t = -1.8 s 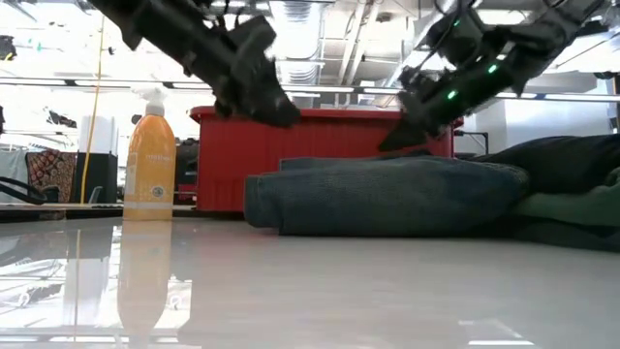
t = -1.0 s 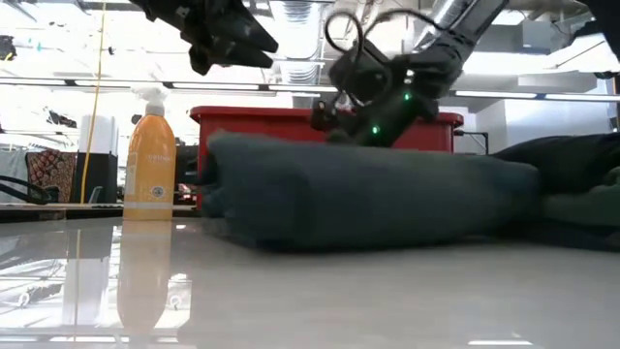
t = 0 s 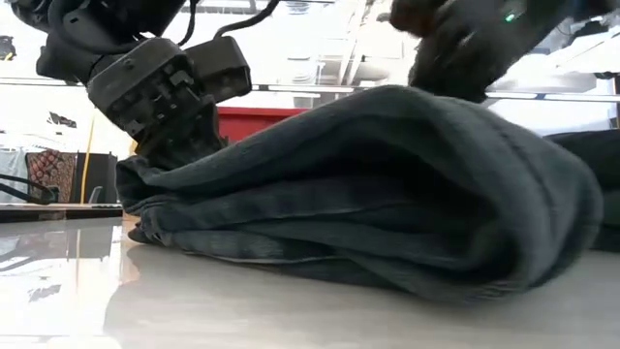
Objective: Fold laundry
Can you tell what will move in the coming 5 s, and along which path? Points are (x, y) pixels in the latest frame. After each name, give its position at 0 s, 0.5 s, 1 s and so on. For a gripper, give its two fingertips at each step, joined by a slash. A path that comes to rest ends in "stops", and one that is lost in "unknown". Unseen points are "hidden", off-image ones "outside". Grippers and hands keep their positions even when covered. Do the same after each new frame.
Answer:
folded blue jeans: (358, 194) (325, 190) (292, 187) (286, 186) (286, 186) (286, 186) (273, 184) (215, 185) stops
folded black garment: (562, 165) (562, 165) (562, 165) (562, 165) (562, 165) (562, 165) (562, 165) (554, 165) (544, 161) stops
folded green button shirt: (570, 206) (570, 206) (570, 206) (570, 206) (570, 206) (570, 206) (570, 206) (562, 207) (553, 203) stops
folded dark gray garment: (554, 231) (554, 231) (554, 231) (554, 231) (554, 231) (554, 231) (554, 231) (548, 231) (540, 233) stops
left gripper: (189, 194)/(211, 186) (180, 172)/(201, 163) (171, 150)/(191, 140) (293, 65)/(299, 34) (342, 94)/(346, 86) (356, 126)/(366, 111) (334, 184)/(349, 176) (327, 147)/(339, 141) (406, 129)/(424, 99) (423, 162)/(447, 127) (416, 167)/(443, 132)
right gripper: (402, 111)/(415, 118) (349, 99)/(358, 105) (295, 86)/(302, 91) (445, 79)/(451, 83) (560, 112)/(567, 116) (572, 155)/(583, 160) (567, 170)/(581, 174) (552, 174)/(567, 179) (495, 154)/(508, 157) (508, 121)/(520, 127) (525, 139)/(545, 148)

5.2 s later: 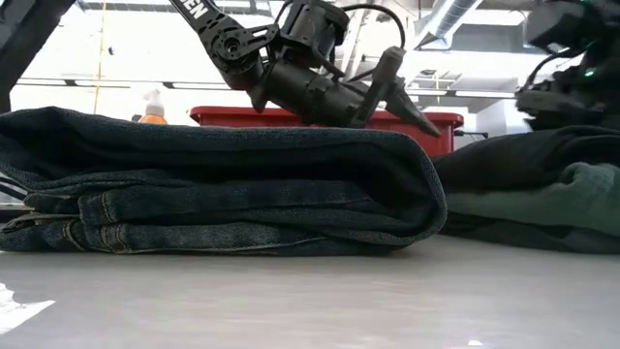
folded blue jeans: (215, 185) (213, 180) (258, 184) (259, 184) (260, 184) (263, 186) (265, 187) (267, 188) (266, 187) (271, 187) (278, 186)
folded black garment: (541, 160) (523, 169) (508, 174) (497, 171) (491, 169) (497, 165) (503, 160) (509, 157) (509, 158) (514, 159) (520, 160)
folded green button shirt: (548, 201) (533, 206) (519, 208) (510, 207) (504, 207) (512, 207) (521, 207) (529, 207) (534, 207) (539, 209) (545, 211)
folded dark gray garment: (539, 233) (523, 233) (515, 232) (510, 231) (506, 231) (510, 231) (514, 231) (518, 231) (519, 231) (523, 231) (527, 231)
left gripper: (412, 170)/(441, 136) (392, 199)/(421, 179) (389, 206)/(417, 184) (389, 207)/(417, 185) (391, 208)/(418, 186) (398, 207)/(426, 183) (406, 206)/(434, 181) (410, 206)/(439, 181) (403, 208)/(432, 188) (412, 208)/(441, 188) (425, 208)/(454, 186)
right gripper: (518, 160)/(542, 170) (455, 170)/(484, 189) (475, 170)/(509, 194) (461, 172)/(492, 204) (452, 174)/(481, 210) (462, 169)/(489, 204) (472, 164)/(497, 199) (480, 160)/(504, 194) stops

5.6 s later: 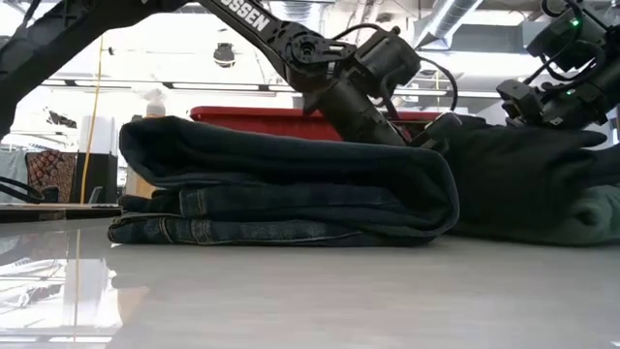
folded blue jeans: (286, 185) (293, 186) (296, 187) (280, 186) (260, 185) (254, 185) (259, 185) (263, 186) (267, 190) stops
folded black garment: (528, 161) (533, 163) (537, 164) (534, 161) (532, 156) (533, 151) (538, 148) (542, 144) (538, 60) (499, 5) hidden
folded green button shirt: (552, 213) (558, 214) (561, 215) (559, 213) (559, 214) (558, 214) (554, 213) (551, 212) (547, 131) (518, 34) hidden
folded dark gray garment: (533, 231) (537, 231) (540, 232) (537, 233) (536, 235) (536, 237) (538, 238) (540, 240) (538, 199) (518, 126) (354, 39)
left gripper: (441, 208)/(470, 184) (445, 207)/(474, 182) (445, 201)/(473, 173) (438, 191)/(464, 160) (433, 193)/(461, 162) (435, 192)/(462, 161) (441, 188)/(464, 158) (446, 185)/(466, 156) (465, 121)/(475, 99) (450, 48)/(457, 29) outside
right gripper: (484, 163)/(509, 199) (492, 169)/(517, 204) (500, 174)/(524, 208) (503, 173)/(527, 208) (501, 165)/(525, 206) (499, 160)/(521, 203) (499, 160)/(518, 201) (499, 160)/(514, 199) (504, 87)/(515, 121) (484, 19)/(496, 48) outside

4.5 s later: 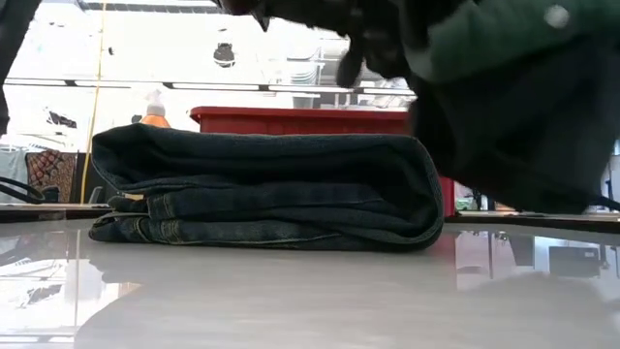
folded black garment: (499, 5) hidden hidden (257, 34) (268, 53) (278, 60) (278, 59) (280, 51) (279, 81) (274, 80) (271, 76)
folded green button shirt: (518, 34) hidden hidden (269, 90) (274, 104) (278, 106) (278, 105) (279, 98) (272, 125) (269, 123) (268, 118)
folded dark gray garment: (518, 126) (354, 39) (278, 30) (304, 92) (322, 138) (333, 153) (337, 153) (337, 152) (337, 164) stops
left gripper: (450, 48)/(457, 29) outside outside (203, 107)/(213, 82) (209, 121)/(222, 91) (210, 125)/(233, 82) (194, 103)/(230, 55) (251, 62)/(270, 41) (266, 94)/(278, 85) (248, 65)/(256, 45) (182, 124)/(205, 81)
right gripper: (484, 19)/(496, 48) outside outside (344, 82)/(354, 107) (350, 91)/(365, 121) (371, 86)/(389, 114) (354, 37)/(363, 47) (328, 78)/(338, 95) (325, 100)/(334, 119) (355, 67)/(370, 92) (417, 99)/(443, 134)

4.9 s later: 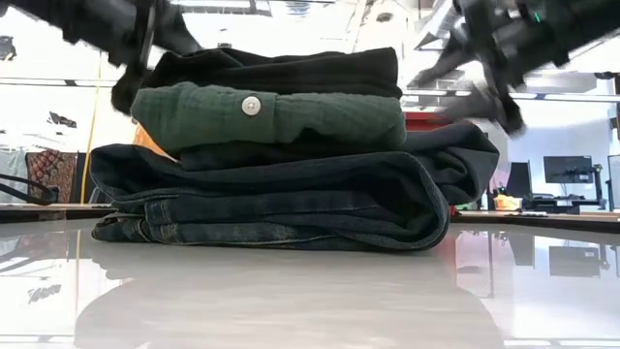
folded blue jeans: (270, 201) (270, 201) (264, 199) (258, 198) (269, 197) (292, 156) (301, 56) (313, 18) (326, 94) hidden hidden
folded black garment: (271, 76) (271, 76) (265, 72) (258, 68) (268, 58) (289, 47) hidden hidden (330, 52) hidden hidden
folded green button shirt: (268, 118) (268, 118) (258, 115) (247, 111) (258, 105) (284, 63) hidden hidden (330, 74) hidden hidden
folded dark gray garment: (335, 161) (335, 161) (325, 159) (314, 156) (311, 149) (311, 97) hidden hidden (330, 94) hidden hidden
left gripper: (194, 102)/(213, 60) (136, 215)/(174, 165) (143, 216)/(174, 169) (151, 217)/(174, 172) (174, 214)/(193, 173) (215, 172)/(229, 135) (253, 79)/(262, 47) (271, 20)/(277, 6) (291, 103)/(299, 85) (282, 131)/(294, 116) (264, 137)/(281, 128)
right gripper: (409, 84)/(434, 118) (450, 160)/(477, 199) (421, 160)/(448, 204) (391, 160)/(419, 210) (369, 162)/(394, 209) (359, 128)/(375, 165) (347, 40)/(355, 71) (344, 5)/(349, 18) (349, 85)/(356, 103) (351, 111)/(362, 130) (351, 118)/(366, 135)

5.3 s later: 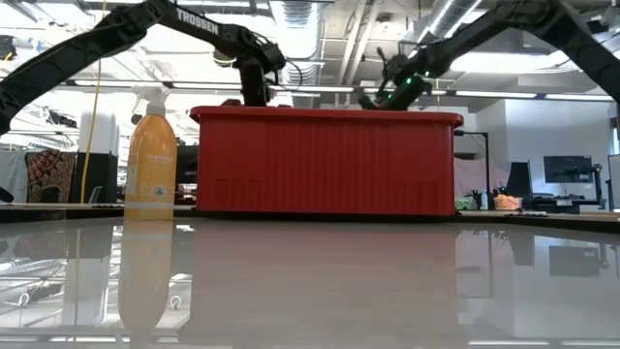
left gripper: (254, 141)/(273, 136) (261, 70)/(270, 67) outside outside (206, 73)/(200, 58) (170, 68)/(164, 54) (164, 95)/(160, 86) stops
right gripper: (351, 121)/(368, 138) (368, 58)/(378, 71) outside outside (445, 55)/(436, 78) (465, 62)/(459, 80) (472, 103)/(468, 112) (472, 109)/(469, 118) (472, 115)/(470, 124) stops

